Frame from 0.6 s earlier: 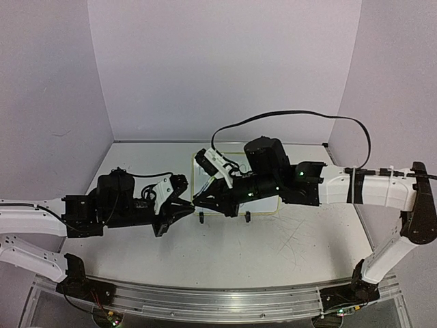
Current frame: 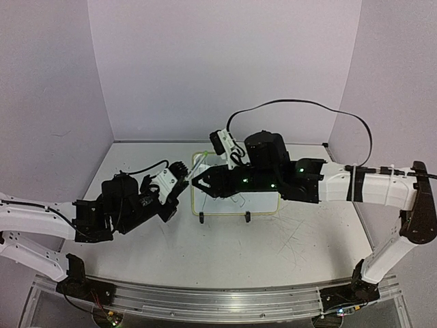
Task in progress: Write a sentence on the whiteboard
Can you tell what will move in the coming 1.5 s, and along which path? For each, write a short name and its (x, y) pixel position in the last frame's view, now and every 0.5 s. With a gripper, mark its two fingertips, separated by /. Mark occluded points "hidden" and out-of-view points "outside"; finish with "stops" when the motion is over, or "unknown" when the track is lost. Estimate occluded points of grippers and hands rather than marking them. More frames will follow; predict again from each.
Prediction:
white marker with green cap: (196, 167) (159, 181) hidden (159, 217)
left gripper: (188, 184)/(186, 180) (159, 193)/(155, 192) (160, 218)/(154, 218) (163, 211)/(151, 211)
right gripper: (193, 183)/(193, 179) (252, 175)/(239, 151) (283, 168)/(267, 136) (299, 164)/(287, 130)

